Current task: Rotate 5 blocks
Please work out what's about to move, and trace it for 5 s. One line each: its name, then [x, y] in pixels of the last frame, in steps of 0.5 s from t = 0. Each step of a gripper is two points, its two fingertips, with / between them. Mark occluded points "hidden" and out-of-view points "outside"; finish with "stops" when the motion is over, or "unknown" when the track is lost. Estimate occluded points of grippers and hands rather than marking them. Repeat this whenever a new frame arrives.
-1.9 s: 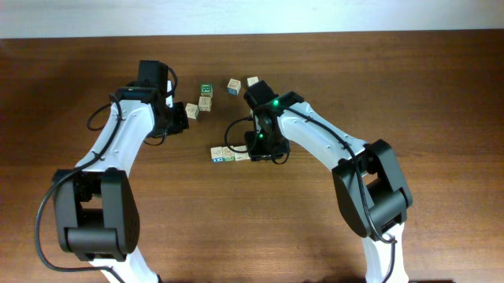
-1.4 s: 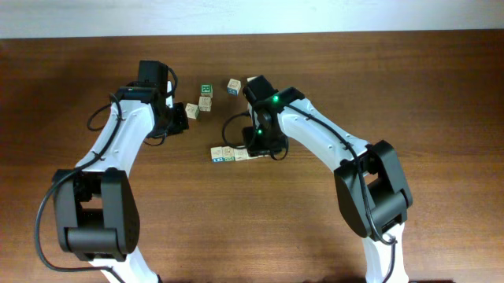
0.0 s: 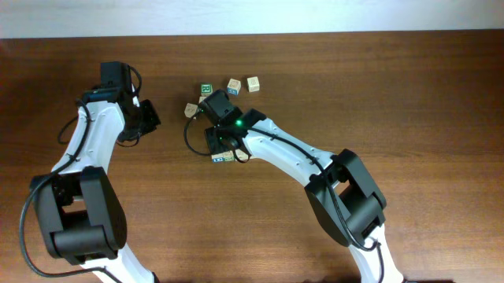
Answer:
robot's left gripper: [144, 129]/[150, 126] [144, 129]/[150, 126] [162, 141]/[166, 139] [195, 155]/[199, 153] [202, 155]/[206, 153] [199, 149]/[204, 147] [198, 153]/[198, 153] [200, 150]/[200, 150] [201, 145]/[201, 145] [208, 146]/[208, 146] [207, 147]/[207, 147]
robot's right gripper: [215, 141]/[225, 138] [217, 145]/[227, 142] [272, 123]/[285, 123] [270, 146]/[281, 147] [267, 153]/[278, 154] [266, 153]/[277, 155] [300, 136]/[300, 136] [287, 148]/[287, 148] [281, 150]/[281, 150] stops

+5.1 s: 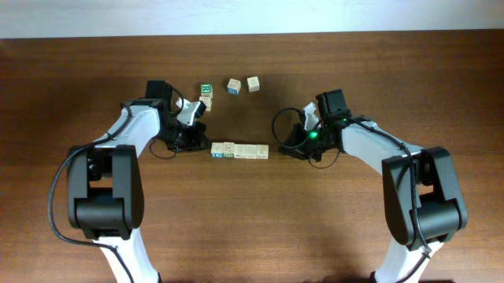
blue-sided wooden letter block: [217, 149] [218, 149] [218, 149] [217, 149] [216, 149] [213, 149] [210, 147] [207, 146] [206, 146] [206, 146] [210, 147]
green-sided wooden letter block: [228, 149] [229, 149] [229, 149] [229, 149] [228, 149] [224, 149] [220, 147] [217, 145] [215, 144] stops
pale wooden picture block: [239, 151] [240, 151] [240, 151] [240, 151] [239, 151] [236, 150] [232, 148] [227, 145] [223, 142] [220, 141] [215, 140]
pale wooden picture block: [251, 151] [252, 152] [252, 152] [252, 151] [251, 151] [247, 150] [243, 147] [238, 144] [231, 140] [226, 137] [218, 135]
yellow-faced wooden letter block: [263, 152] [264, 152] [264, 152] [263, 152] [262, 152] [259, 151] [254, 147] [248, 143] [240, 138] [232, 134] [222, 131]
robot's left gripper: [209, 146]/[209, 146] [209, 148]/[209, 148] [209, 148]/[209, 148] [209, 148]/[209, 148] [208, 148]/[208, 148] [206, 149]/[206, 149] [206, 146]/[206, 146] [199, 146]/[199, 146] stops
robot's right gripper: [280, 150]/[280, 150] [276, 152]/[276, 153] [272, 155]/[272, 155] [271, 152]/[271, 152] [269, 152]/[269, 152] [266, 152]/[266, 152] [265, 152]/[266, 152] [252, 141]/[252, 141] [244, 137]/[244, 137] [235, 132]/[235, 132] [227, 130]/[227, 130]

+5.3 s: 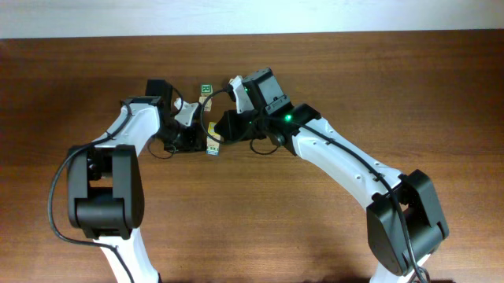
robot's left gripper: [205, 148]/[205, 148] [207, 148]/[207, 148] [208, 149]/[208, 149] [203, 148]/[203, 148] [193, 146]/[193, 146] [193, 147]/[193, 147] [151, 87]/[151, 87] [102, 88]/[154, 92] stops
robot's right gripper: [217, 131]/[217, 131] [216, 130]/[216, 130] [216, 130]/[216, 130] [215, 131]/[215, 131] [216, 130]/[216, 130] [214, 124]/[214, 124] [280, 68]/[288, 67] [339, 87]/[397, 77] [366, 174]/[421, 176] [371, 144]/[420, 139] [350, 175]/[391, 169]

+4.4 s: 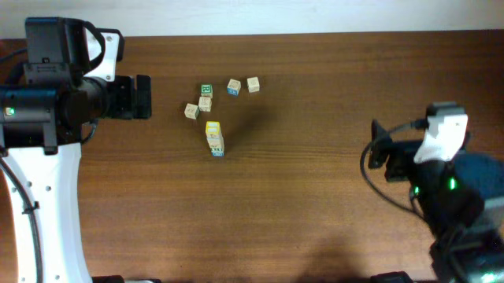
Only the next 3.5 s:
robot's left gripper: [101, 88]/[153, 92] [101, 88]/[153, 92] [101, 88]/[153, 92] [98, 106]/[151, 108] [121, 172]/[166, 173] [120, 177]/[165, 179] stops
robot's right gripper: [374, 124]/[426, 120] [351, 175]/[392, 169] stops

